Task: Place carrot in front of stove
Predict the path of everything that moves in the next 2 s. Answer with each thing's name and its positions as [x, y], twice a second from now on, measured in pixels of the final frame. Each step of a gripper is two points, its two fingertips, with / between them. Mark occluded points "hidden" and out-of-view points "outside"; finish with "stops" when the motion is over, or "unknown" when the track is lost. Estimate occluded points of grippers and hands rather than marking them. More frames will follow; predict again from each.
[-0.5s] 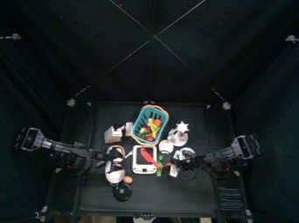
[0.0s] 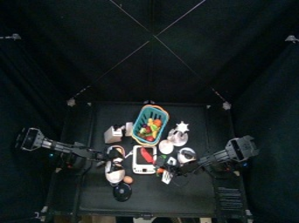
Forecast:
orange toy carrot: [162, 171] [156, 171] [152, 176] [152, 181] [153, 181]
robot's right gripper: [158, 176]/[161, 168] [151, 178]/[156, 173] [146, 179]/[153, 177] [145, 182]/[153, 182] [146, 181]/[153, 183]

